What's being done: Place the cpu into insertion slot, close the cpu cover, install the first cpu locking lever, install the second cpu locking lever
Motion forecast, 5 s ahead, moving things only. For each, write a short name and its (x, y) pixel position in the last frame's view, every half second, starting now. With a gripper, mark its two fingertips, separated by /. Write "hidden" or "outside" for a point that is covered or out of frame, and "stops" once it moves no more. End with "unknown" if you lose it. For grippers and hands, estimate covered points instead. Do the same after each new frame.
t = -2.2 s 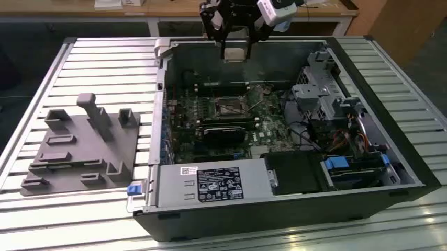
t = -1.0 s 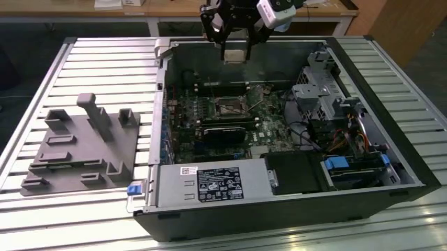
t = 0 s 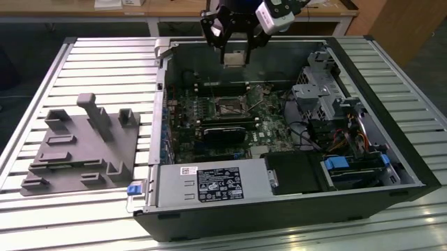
silver CPU chip: (234, 61) (234, 62) (234, 64) (233, 67) (233, 70) (232, 72) (232, 74) (232, 77) (232, 79) stops
gripper: (243, 68)/(223, 68) (243, 69)/(223, 69) (243, 71)/(223, 72) (242, 74)/(223, 74) (242, 76)/(223, 76) (242, 78)/(223, 79) (241, 81)/(223, 81) (241, 83)/(222, 83) (241, 84)/(222, 84) stops

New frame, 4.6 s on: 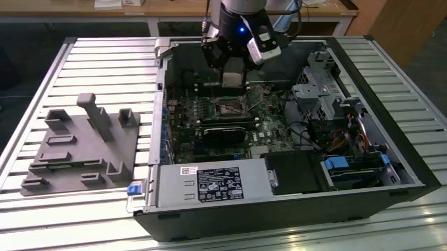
gripper: (241, 85)/(223, 85) (242, 87)/(223, 85) (242, 88)/(224, 85) (243, 89)/(225, 85) (243, 90)/(226, 85) (243, 91)/(226, 86) (244, 93)/(227, 86) (244, 94)/(228, 86) (244, 95)/(229, 87) stops

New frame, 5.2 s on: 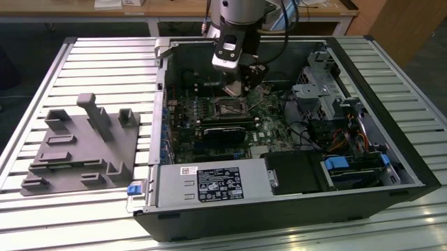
silver CPU chip: (234, 89) (234, 91) (233, 93) (233, 95) stops
gripper: (243, 99)/(231, 89) (243, 102)/(232, 91) (242, 104)/(232, 92) (241, 105)/(232, 94) (240, 107)/(232, 95) stops

